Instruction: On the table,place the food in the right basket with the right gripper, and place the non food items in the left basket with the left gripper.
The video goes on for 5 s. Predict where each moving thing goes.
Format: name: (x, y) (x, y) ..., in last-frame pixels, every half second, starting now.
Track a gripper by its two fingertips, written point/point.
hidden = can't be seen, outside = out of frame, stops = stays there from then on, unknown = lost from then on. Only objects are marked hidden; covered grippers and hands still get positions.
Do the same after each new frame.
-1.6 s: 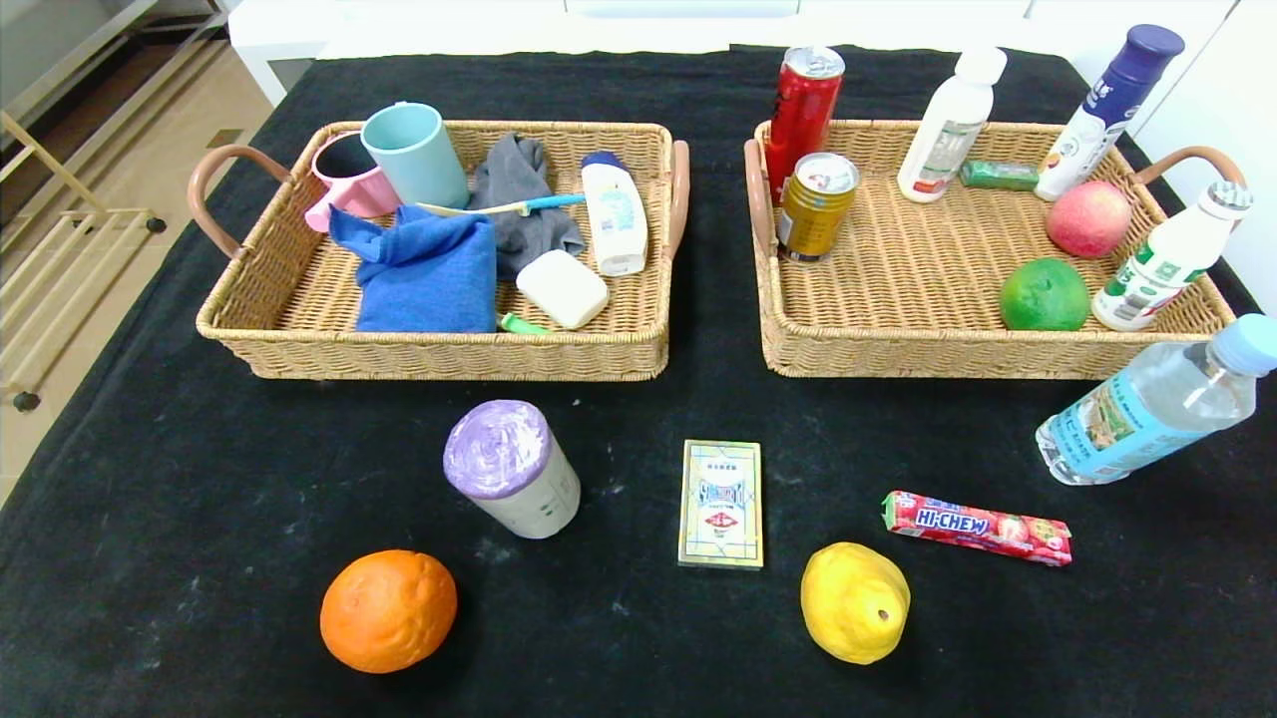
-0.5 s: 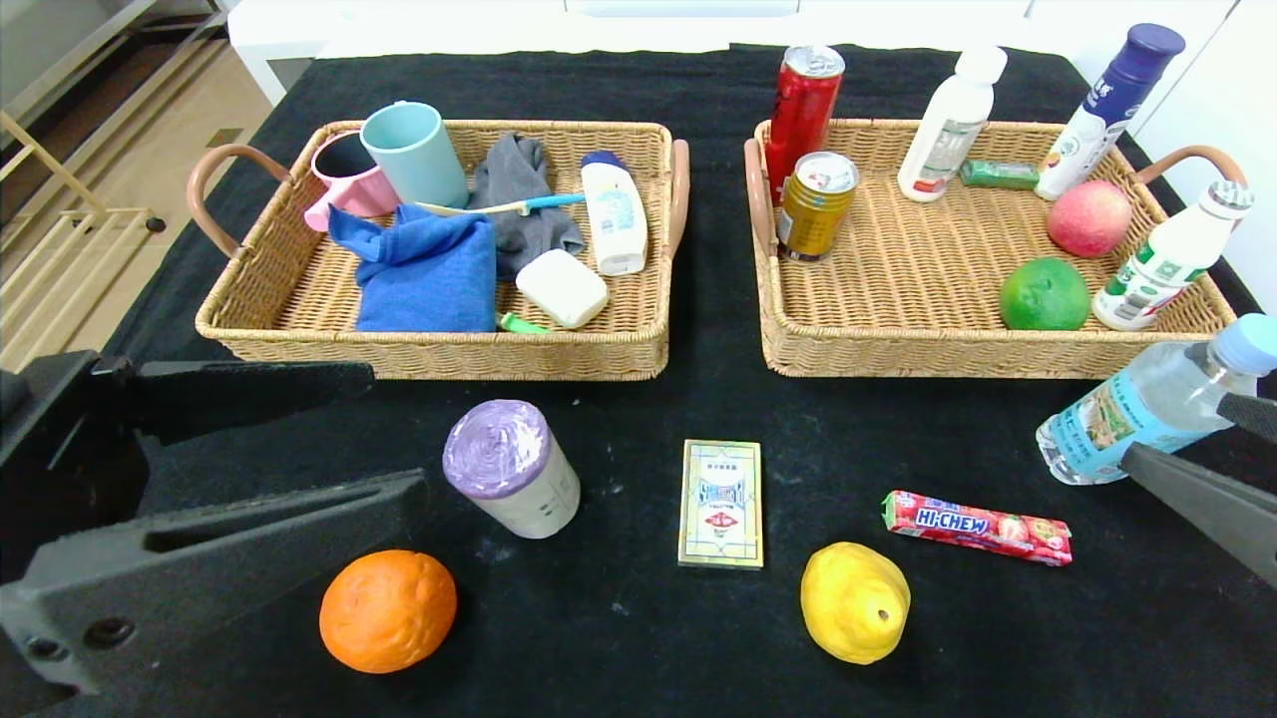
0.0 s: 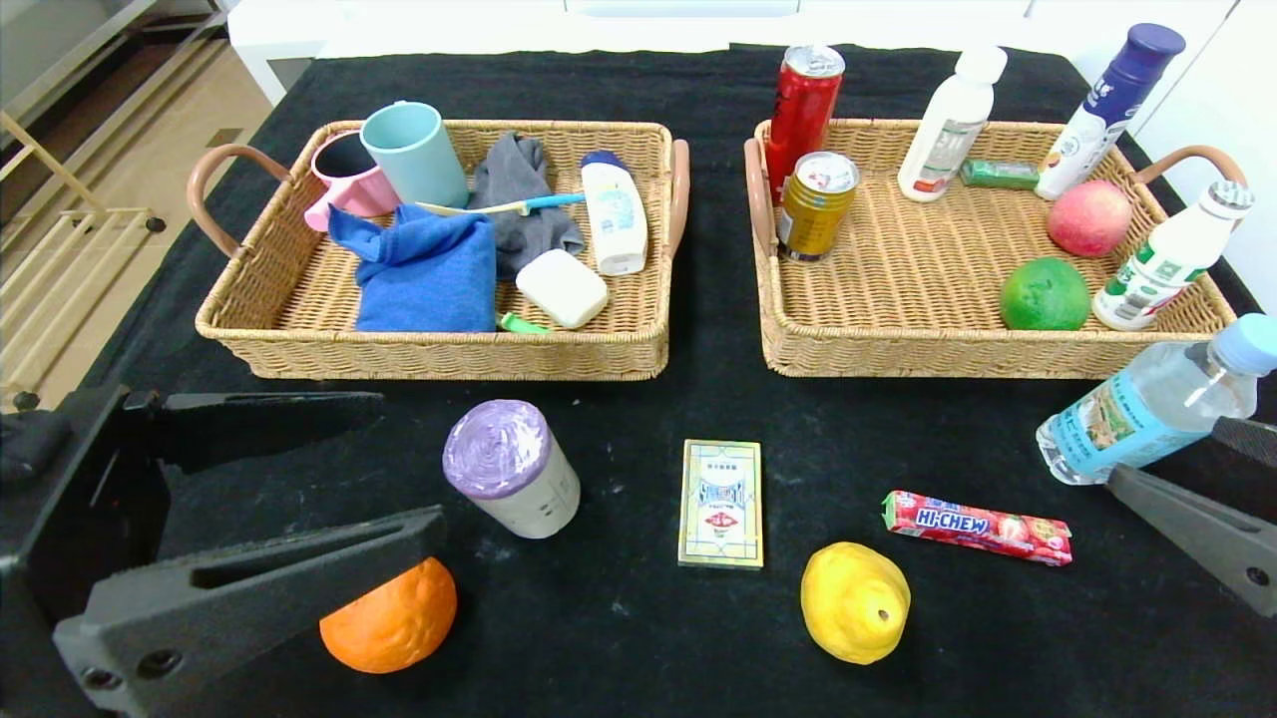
clear water bottle with blue label: (1153, 407) (1153, 407) (1153, 407) (1153, 407) (1153, 407) (1153, 407) (1153, 407) (1154, 407) (1155, 407) (1167, 408) (1187, 411)
left gripper: (383, 407)/(443, 529) (377, 405)/(438, 526) (370, 403)/(434, 523) (358, 400)/(421, 519) (339, 391)/(397, 511) (325, 384)/(378, 509) (319, 383)/(368, 510) (309, 382)/(356, 514) (296, 380)/(341, 520) (289, 378)/(331, 523) (285, 377)/(325, 523)
right gripper: (1109, 477)/(1215, 427) (1146, 508)/(1244, 457) (1182, 540)/(1273, 487) (1182, 496)/(1275, 445) (1148, 431)/(1252, 390) (1110, 395)/(1210, 361) (1094, 383)/(1193, 350) (1100, 380)/(1186, 350) (1115, 381)/(1178, 355) (1138, 380)/(1191, 356) (1165, 379)/(1217, 355)

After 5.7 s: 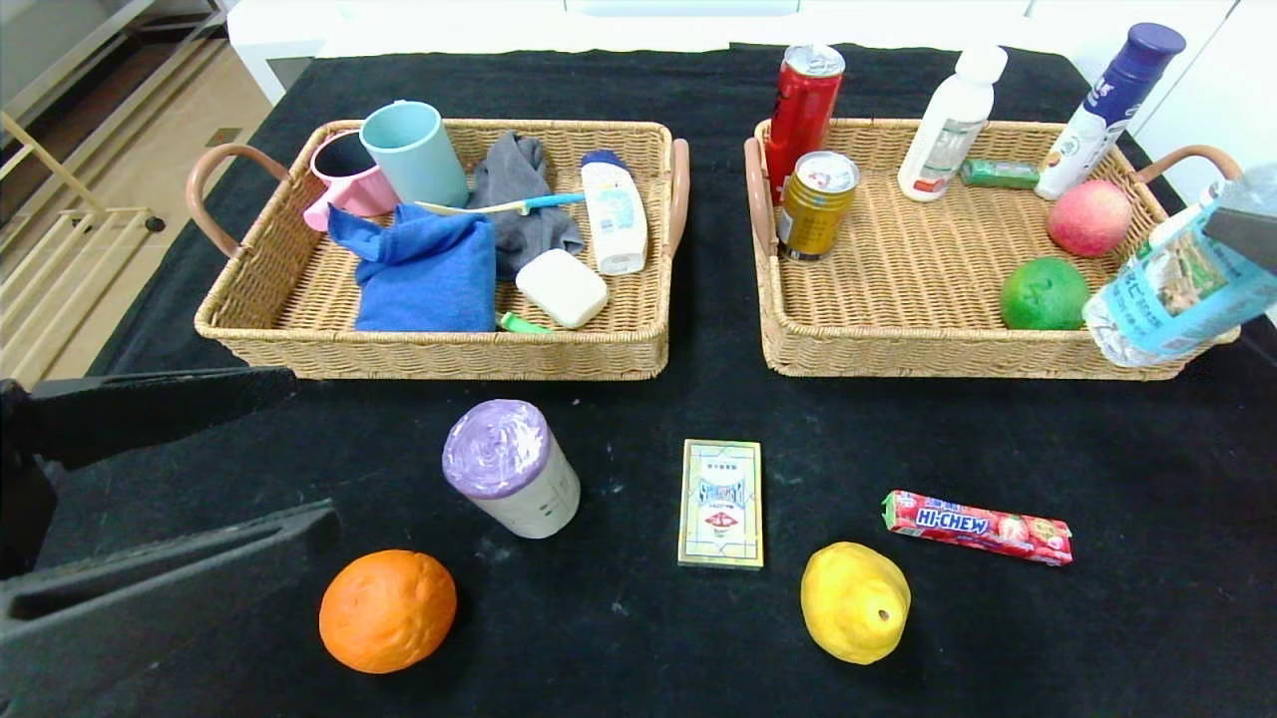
clear water bottle with blue label: (1195, 277) (1120, 169) (1040, 131) (998, 145) (972, 171) (973, 182) (965, 195) stops
right gripper: (1203, 223)/(1241, 205) (1097, 134)/(1133, 122) (1012, 101)/(1048, 90) (968, 120)/(1004, 107) (940, 153)/(976, 135) (942, 162)/(978, 143) (942, 172)/(988, 138) (976, 188)/(1025, 150) (1013, 295)/(1075, 249) (1038, 438)/(1126, 379) (1025, 525)/(1124, 450)

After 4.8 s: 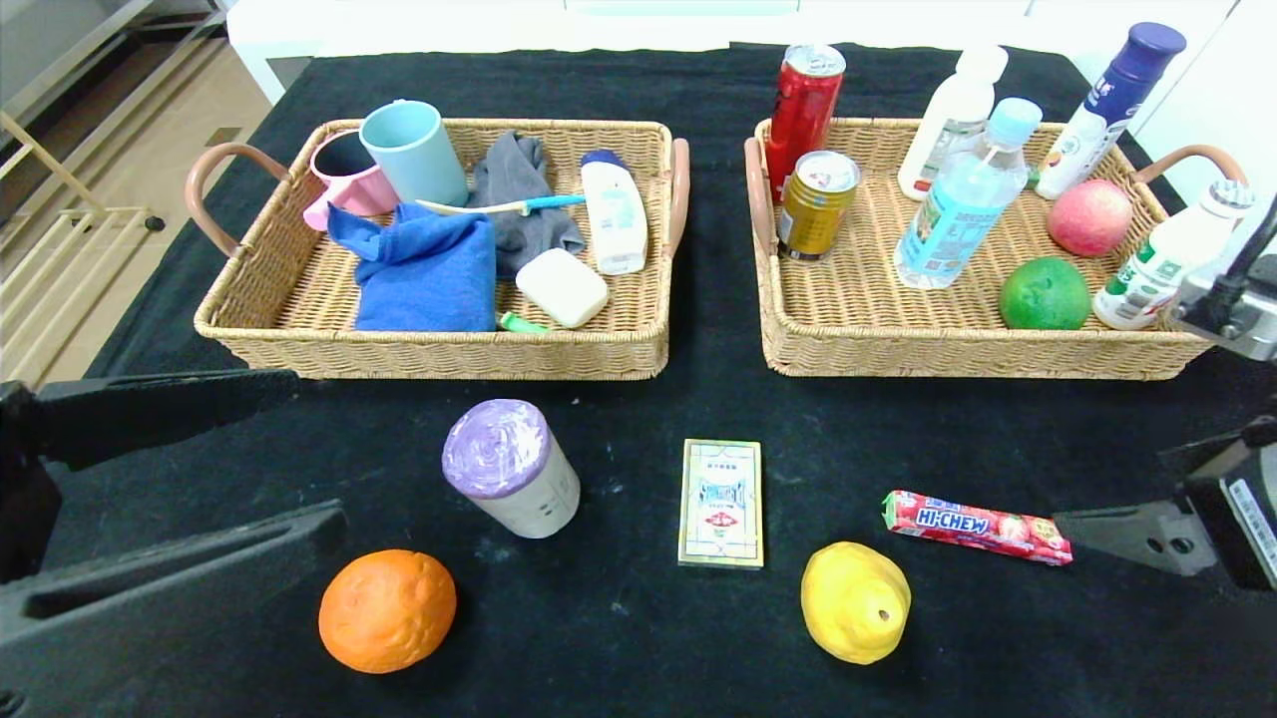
red Hi-Chew candy pack: (978, 529) (978, 529) (978, 529) (978, 529) (976, 529) (973, 530) (974, 527) (979, 521) (991, 500) (1005, 462) (991, 351)
right gripper: (1051, 521)/(1159, 455) (987, 533)/(1073, 446) (969, 545)/(1047, 458) (958, 554)/(1031, 468) (956, 555)/(1018, 483) (960, 552)/(1007, 500) (966, 544)/(996, 517) (970, 539)/(1001, 511) (981, 516)/(1012, 488) (993, 473)/(1022, 447) (976, 363)/(1006, 342)

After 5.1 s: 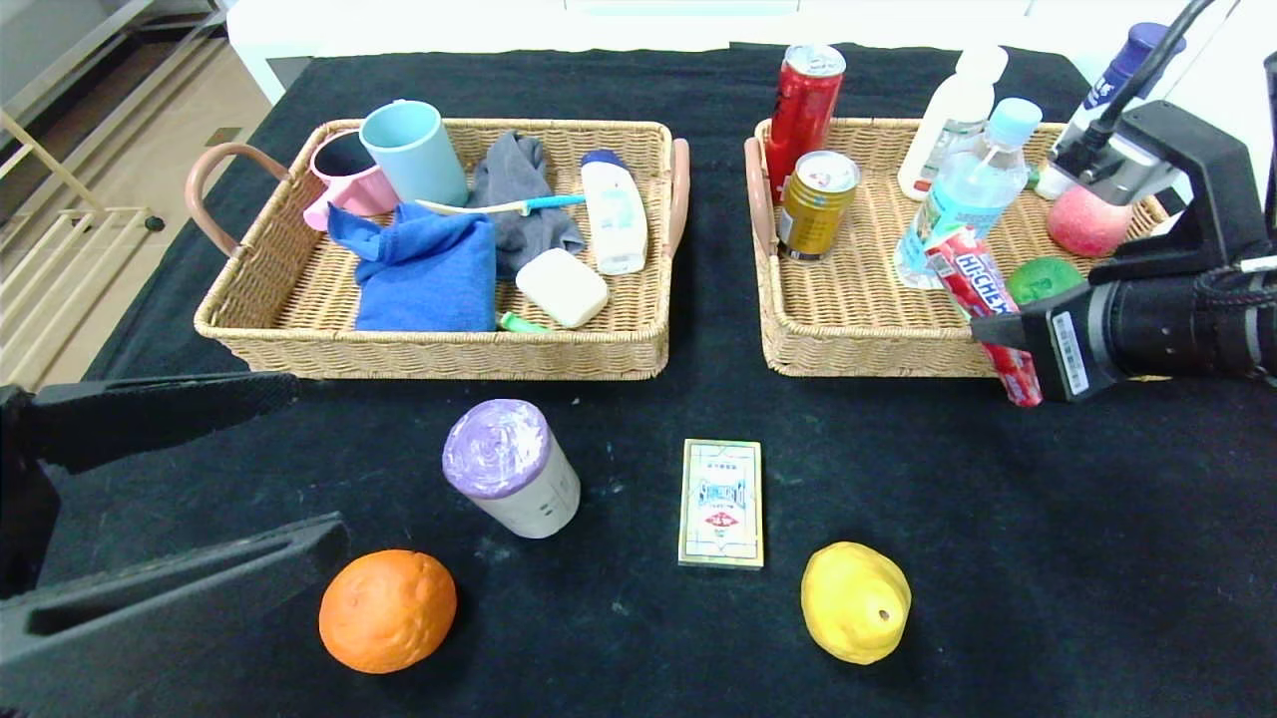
red Hi-Chew candy pack: (986, 317) (953, 276) (920, 235) (878, 234) (828, 303) stops
right gripper: (970, 329)/(1000, 309) (935, 287)/(967, 269) (901, 245)/(934, 228) (872, 222)/(915, 198) (853, 237)/(922, 191) (845, 262)/(917, 212) (860, 362)/(938, 303) (843, 442)/(934, 378) (813, 510)/(917, 443) (784, 573)/(902, 503) (779, 580)/(905, 518)

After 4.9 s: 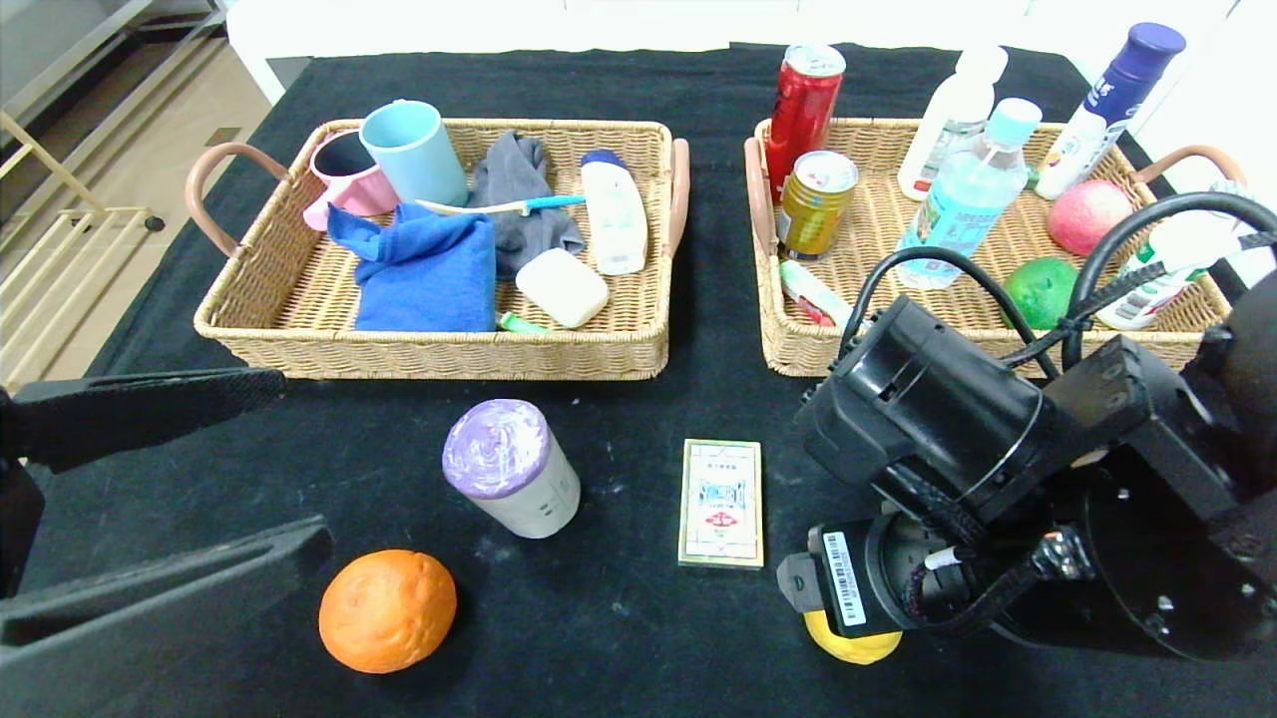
yellow pear: (854, 602) (854, 602) (854, 602) (854, 602) (854, 602) (855, 602) (864, 589) (897, 536) (918, 422) (897, 301) (876, 255)
right gripper: (780, 578)/(904, 515) (775, 589)/(911, 539) (772, 604)/(918, 560) (778, 604)/(913, 567) (792, 600)/(904, 576) (793, 600)/(904, 576) (801, 587)/(914, 563) (829, 534)/(945, 508) (852, 420)/(964, 397) (839, 298)/(943, 279) (826, 250)/(920, 237)

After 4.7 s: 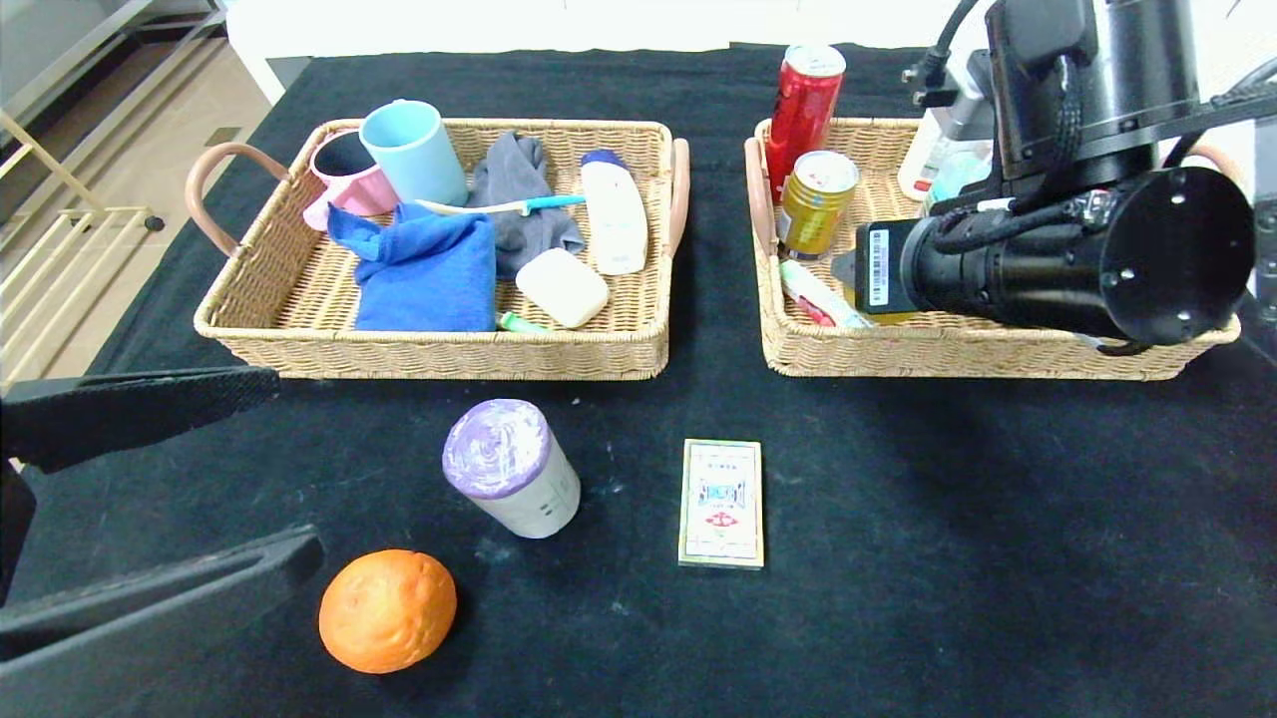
yellow pear: (886, 273) (867, 242) (860, 249) (860, 251) (860, 252) (860, 253) hidden (860, 253) stops
right gripper: (832, 267)/(932, 251) (822, 238)/(911, 226) (818, 245)/(904, 233) (817, 247)/(910, 231) (815, 248)/(916, 229) (796, 276)/(905, 253) (741, 356)/(861, 329) (686, 431)/(816, 401) (652, 484)/(788, 456) (640, 514)/(779, 488) (638, 525)/(778, 499)

